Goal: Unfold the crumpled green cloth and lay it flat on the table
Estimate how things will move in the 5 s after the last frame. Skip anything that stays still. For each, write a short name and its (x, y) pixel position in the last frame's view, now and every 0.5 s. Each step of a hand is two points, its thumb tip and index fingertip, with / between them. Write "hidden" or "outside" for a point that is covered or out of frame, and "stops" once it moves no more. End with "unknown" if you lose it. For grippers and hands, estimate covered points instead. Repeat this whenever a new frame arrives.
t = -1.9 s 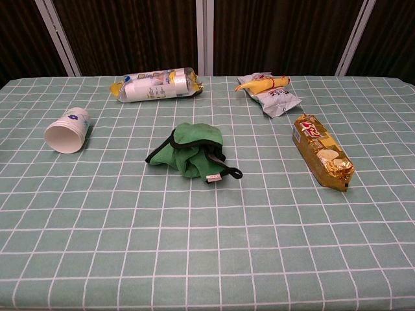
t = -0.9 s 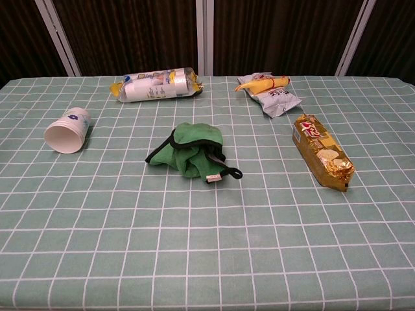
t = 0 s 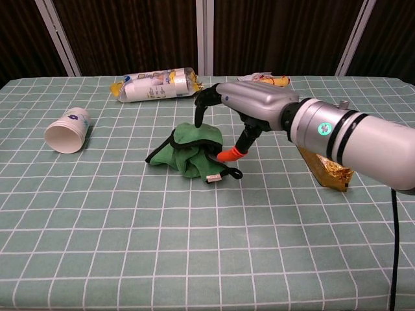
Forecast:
green cloth with black trim: (193, 152) (193, 152) (193, 151) (194, 150) (196, 148) (188, 134) (200, 110) (181, 91) (157, 83) (141, 87) (174, 87)
left robot hand: outside outside outside outside outside outside outside (62, 120)/(72, 69) (82, 125)/(90, 79) (85, 131)/(93, 87) (108, 135)/(112, 95)
right robot hand: (218, 157)/(198, 126) (188, 152)/(174, 128) (182, 144)/(172, 122) (186, 135)/(186, 126) (195, 122)/(198, 115) (205, 70)/(209, 63) (192, 25)/(197, 17) (176, 6)/(181, 3) (146, 0)/(152, 0) (128, 0)/(135, 0) (154, 0)/(158, 0)

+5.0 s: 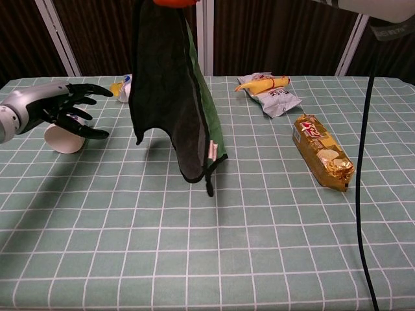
green cloth with black trim: (174, 87) (180, 105) (185, 117) (185, 120) (175, 110) (162, 96) (157, 96) (157, 93) (148, 83) (145, 67) (158, 107)
left robot hand: (108, 135)/(112, 95) (121, 130)/(125, 96) (143, 118)/(143, 92) (158, 115)/(152, 97) (154, 117)/(148, 104) (149, 120)/(142, 109) (126, 115)/(120, 103) (101, 98)/(97, 84) (88, 71)/(86, 53) (83, 55)/(82, 35) (99, 107)/(106, 82)
right robot hand: (154, 0)/(158, 0) (160, 28)/(164, 21) (164, 46)/(168, 38) (156, 56)/(160, 47) (143, 38)/(148, 29) (134, 6)/(138, 5) (157, 4)/(162, 0) (195, 15)/(200, 6) (210, 15)/(214, 3) (212, 20)/(209, 8) (238, 80)/(240, 71)

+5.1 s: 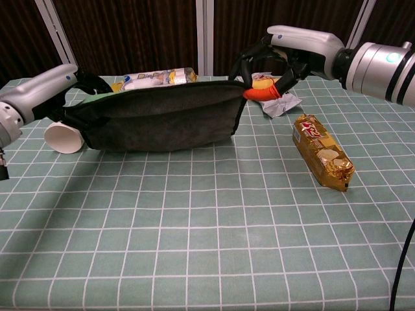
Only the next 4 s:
green cloth with black trim: (162, 117) (166, 150) (167, 165) (173, 185) (174, 185) stops
left robot hand: (103, 121)/(112, 95) (117, 158)/(129, 132) (128, 176)/(141, 144) (130, 173)/(141, 142) (101, 152)/(111, 118) (73, 144)/(80, 108) (67, 144)/(75, 108) (49, 135)/(57, 91) outside
right robot hand: (244, 95)/(248, 87) (250, 143)/(254, 136) (250, 174)/(252, 167) (261, 205)/(237, 181) (290, 189)/(254, 117) (255, 193)/(225, 126) (247, 213)/(214, 152) (270, 174)/(238, 103) outside

